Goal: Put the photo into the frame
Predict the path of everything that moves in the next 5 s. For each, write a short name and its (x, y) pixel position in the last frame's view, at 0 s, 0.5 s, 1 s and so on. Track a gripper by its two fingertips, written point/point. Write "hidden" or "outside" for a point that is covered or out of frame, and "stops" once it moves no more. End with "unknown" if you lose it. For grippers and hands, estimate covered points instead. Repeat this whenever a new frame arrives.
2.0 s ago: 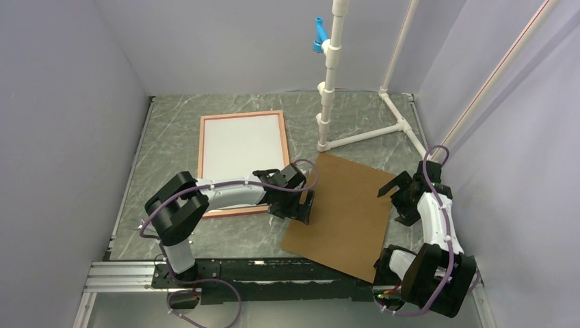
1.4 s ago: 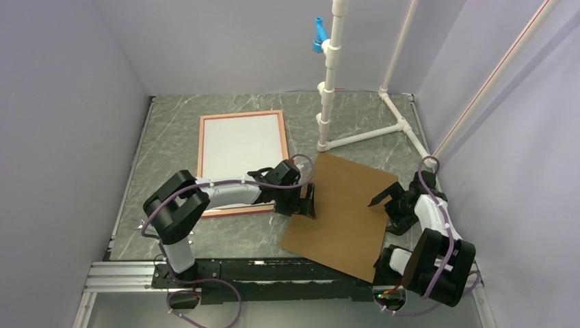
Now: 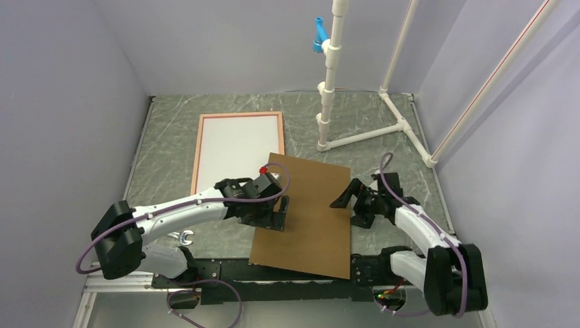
brown backing board: (305, 214) (292, 209) (287, 208) (283, 207) (282, 207) (281, 206) (288, 202) (310, 195) (333, 188) (346, 185) (338, 184)
robot's left gripper: (258, 225)/(283, 229) (232, 223)/(259, 228) (241, 225)/(267, 230) (231, 224)/(257, 228) (220, 216)/(249, 219) (238, 210)/(264, 212) (246, 209)/(271, 211) (246, 209)/(271, 211) (247, 210)/(271, 212) (247, 211)/(272, 213) (254, 208)/(278, 210)
robot's right gripper: (331, 205)/(347, 220) (322, 199)/(341, 211) (318, 204)/(334, 214) (311, 205)/(325, 214) (309, 207)/(326, 215) (317, 215)/(321, 219) (317, 208)/(317, 209) (336, 166)/(337, 166) (361, 167)/(362, 167) (377, 164)/(378, 165) (362, 174)/(363, 174)

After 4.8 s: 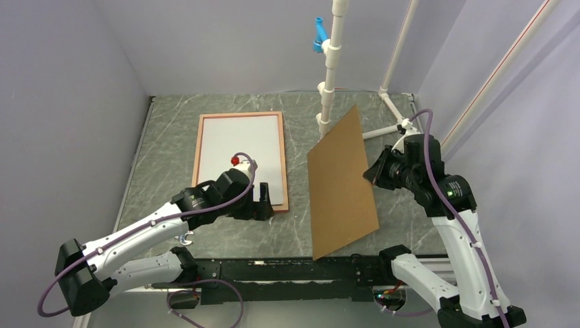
brown backing board: (341, 184) (334, 184) (319, 181) (308, 182) (298, 178) (284, 180) (273, 182) (257, 189) (229, 181) (201, 173) (175, 169)
wooden picture frame with white photo sheet: (240, 161) (240, 161) (240, 161) (228, 163) stops
robot's left gripper: (249, 211)/(273, 213) (256, 207)/(280, 208) (257, 205)/(280, 207) (254, 202)/(277, 202) (253, 194)/(275, 193) (246, 180)/(259, 178) (251, 180)/(262, 178) (243, 192)/(252, 188) (243, 190)/(243, 190) (210, 185)/(210, 185) (163, 190)/(163, 190)
robot's right gripper: (365, 174)/(366, 174) (357, 178)/(358, 178) (340, 176)/(341, 176) (332, 174)/(332, 174) (301, 165)/(310, 164) (270, 173)/(288, 168) (262, 180)/(279, 174) (272, 181)/(291, 175) (280, 184)/(300, 180) (293, 189)/(315, 187) (275, 193)/(293, 191)

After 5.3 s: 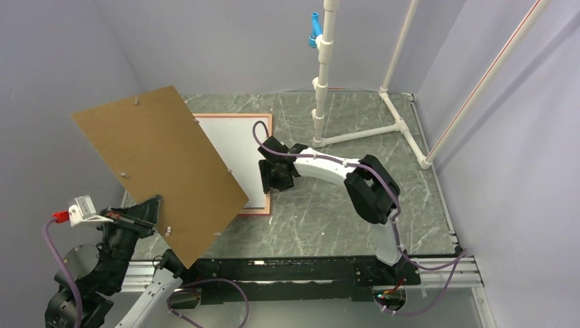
brown backing board: (167, 176) (169, 178) (184, 179) (199, 179) (220, 177) (251, 171) (263, 166) (264, 162) (272, 162) (284, 162) (287, 167)
wooden picture frame with white photo sheet: (227, 163) (228, 166) (248, 180) (258, 187) (264, 191) stops
robot's left gripper: (158, 194)/(158, 194) (161, 194)/(161, 194) (173, 192)/(173, 192) (183, 191)/(183, 191) (205, 188)/(205, 188) (230, 184)/(230, 184) (231, 180)/(231, 180) (226, 176)/(226, 176) (235, 172)/(235, 172) (220, 183)/(239, 177) (205, 183)/(226, 180)
robot's right gripper: (265, 192)/(279, 190) (271, 192)/(272, 192) (294, 206)/(295, 206) (306, 218)/(319, 217) (299, 194)/(324, 194) (310, 184)/(323, 184) (309, 178)/(314, 177) (315, 170)/(315, 169) (316, 175)/(314, 174) (314, 170)/(314, 170) (315, 176)/(315, 176)

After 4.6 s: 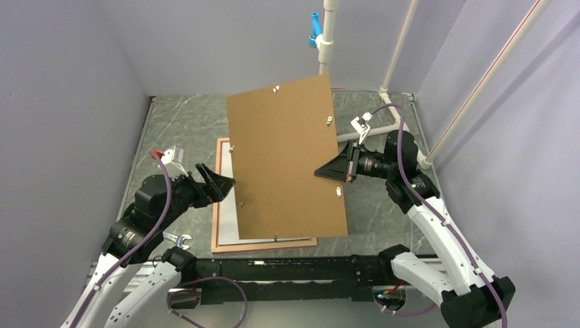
brown backing board: (287, 162) (286, 169) (286, 175) (282, 179) (278, 181) (274, 184) (266, 183) (259, 183) stops
robot's left gripper: (213, 185)/(234, 179) (204, 183)/(226, 180) (220, 192)/(243, 188) (215, 199)/(238, 193) (204, 208)/(224, 198) (207, 213)/(218, 207) (208, 213)/(216, 209) (208, 213)/(218, 208) (207, 214)/(226, 205) (209, 212)/(229, 205) (212, 211)/(231, 206)
robot's right gripper: (315, 171)/(315, 171) (314, 177)/(314, 177) (311, 179)/(311, 179) (305, 180)/(305, 180) (297, 181)/(298, 182) (295, 180)/(295, 180) (287, 177)/(287, 177) (280, 180)/(280, 180) (277, 182)/(277, 182) (276, 181)/(276, 181) (279, 186)/(279, 186)

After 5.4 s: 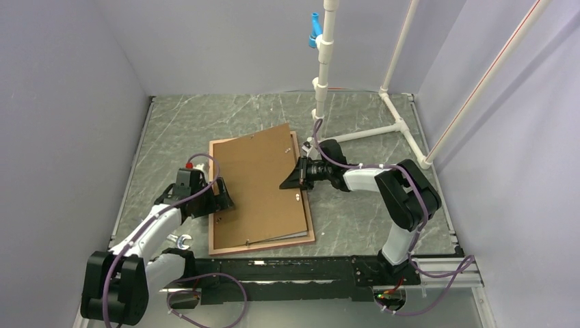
robot's left gripper: (212, 211)/(234, 204) (212, 199)/(233, 191) (203, 210)/(226, 201) (213, 207)/(234, 201) (247, 230)/(251, 231) (246, 259)/(246, 259) (236, 251)/(236, 251) (227, 240)/(230, 240) (221, 216)/(245, 213) (216, 199)/(242, 197) (214, 190)/(241, 187)
robot's right gripper: (280, 189)/(280, 189) (277, 194)/(279, 195) (278, 203)/(285, 205) (278, 204)/(286, 206) (277, 200)/(285, 202) (277, 203)/(285, 205) (277, 203)/(285, 205) (277, 204)/(285, 206) (269, 204)/(286, 207) (270, 205)/(292, 206) (275, 207)/(298, 206)

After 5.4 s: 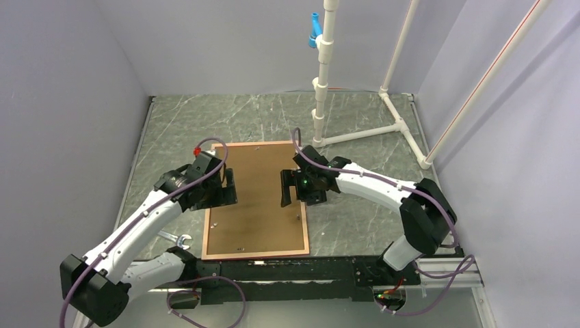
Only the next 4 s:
brown backing board: (256, 198) (256, 198) (256, 198) (265, 196) (274, 194) stops
wooden picture frame with white photo sheet: (256, 198) (256, 198) (256, 198) (265, 196) (274, 194) stops
robot's left gripper: (207, 205)/(234, 200) (202, 220)/(226, 211) (206, 220)/(229, 212) (213, 219)/(234, 214) (228, 218)/(250, 215) stops
robot's right gripper: (283, 204)/(307, 203) (298, 209)/(316, 211) (299, 209)/(304, 209) (307, 208)/(310, 208) (319, 203)/(334, 205) (316, 210)/(335, 210) (317, 210)/(325, 210) (322, 210)/(325, 210) (307, 208)/(329, 208)

